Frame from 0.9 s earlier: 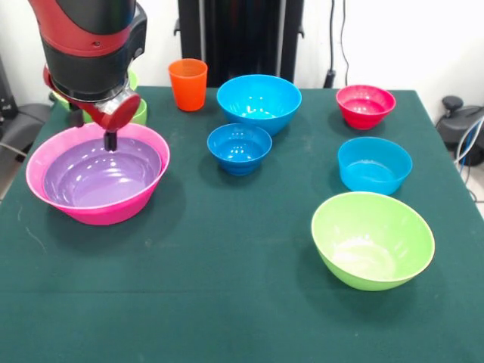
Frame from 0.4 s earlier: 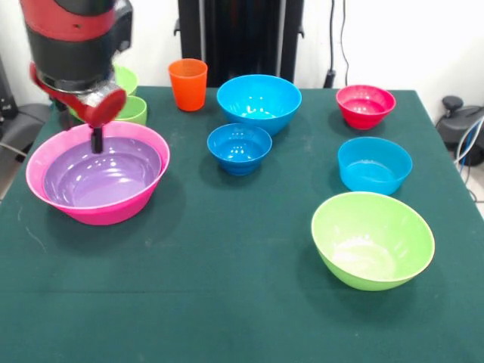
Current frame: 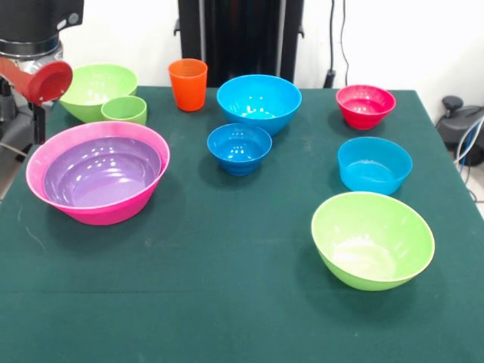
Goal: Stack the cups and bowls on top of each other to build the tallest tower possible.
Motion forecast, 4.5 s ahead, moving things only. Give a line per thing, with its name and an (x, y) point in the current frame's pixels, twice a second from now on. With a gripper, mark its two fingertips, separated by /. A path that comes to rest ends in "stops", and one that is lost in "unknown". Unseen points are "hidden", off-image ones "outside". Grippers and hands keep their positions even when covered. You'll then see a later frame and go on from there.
gripper: (39, 139)/(17, 121) (36, 137)/(14, 119) (43, 140)/(20, 123) (46, 142)/(24, 124) (50, 143)/(28, 126) (47, 138)/(40, 133) (47, 136)/(47, 136) (56, 140)/(56, 140) (84, 152)/(84, 152) (101, 168)/(101, 168)

